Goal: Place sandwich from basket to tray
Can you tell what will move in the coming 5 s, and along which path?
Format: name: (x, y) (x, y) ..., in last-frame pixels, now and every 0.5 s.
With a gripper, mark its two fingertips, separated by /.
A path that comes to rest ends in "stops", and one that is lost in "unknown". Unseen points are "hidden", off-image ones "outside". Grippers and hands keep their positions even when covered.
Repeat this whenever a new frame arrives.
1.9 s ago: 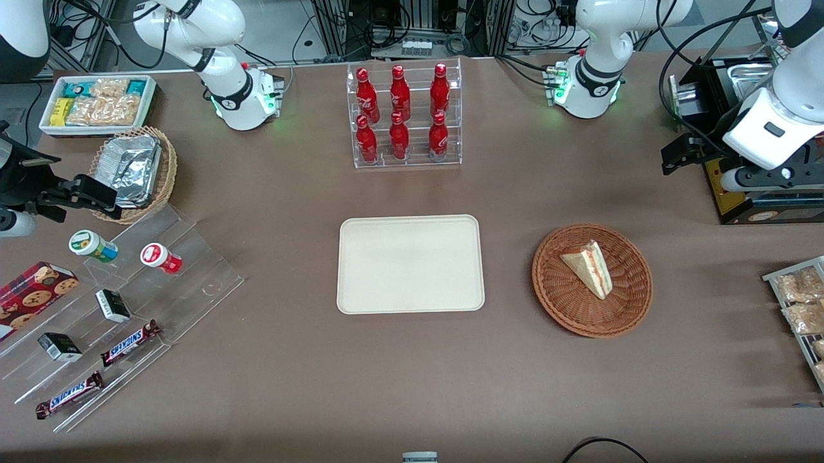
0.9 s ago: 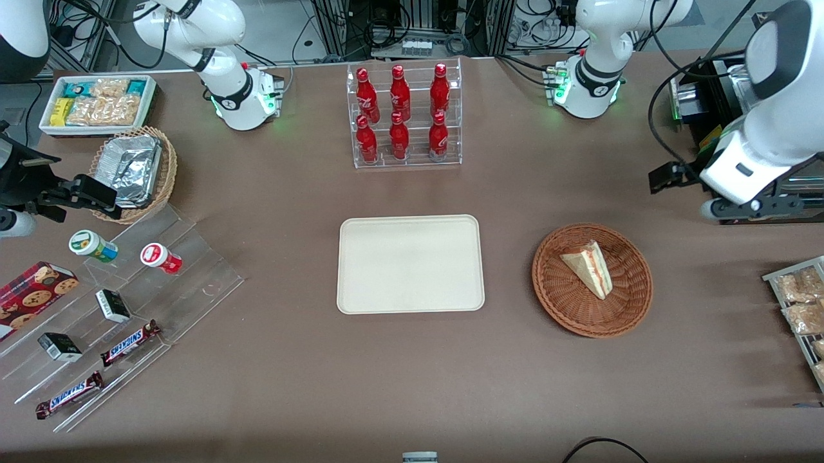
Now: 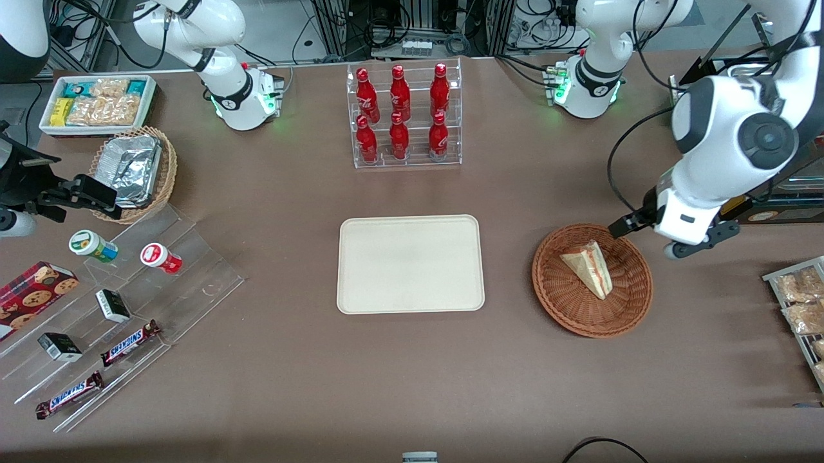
triangular sandwich: (588, 268) (588, 268) (588, 268) (588, 268) (588, 268) (588, 268) (593, 268) (578, 266) (550, 260) (509, 258) (469, 256)
gripper: (616, 234)/(652, 218) (598, 245)/(632, 229) (588, 256)/(621, 239) (580, 263)/(610, 247) (576, 262)/(605, 246) (577, 264)/(596, 254) (586, 261)/(591, 258) (598, 248)/(603, 246) (560, 240)/(566, 238) (509, 236)/(515, 236) (467, 236)/(473, 237)

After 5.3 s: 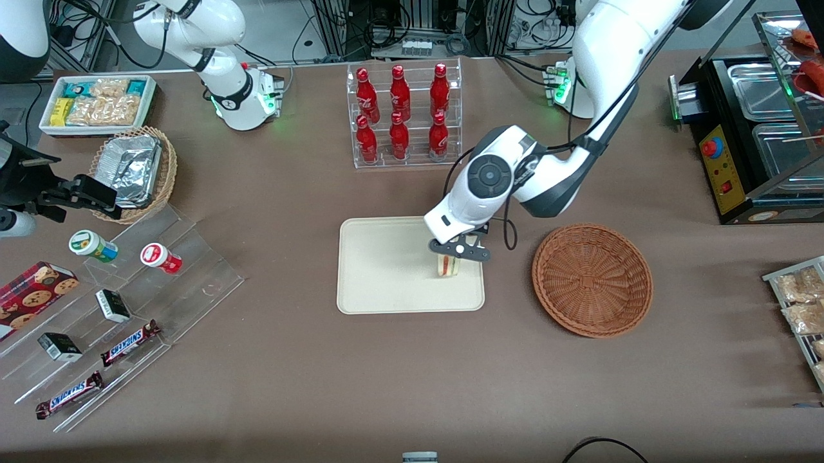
gripper: (450, 232)/(456, 234) (449, 242)/(454, 242) (443, 246)/(448, 247) (439, 248)/(444, 249) (432, 252)/(450, 255) (424, 254)/(458, 257) (432, 263)/(468, 265) (462, 278)/(501, 276) (513, 290)/(555, 285) (560, 286)/(604, 278) (602, 261)/(649, 251)

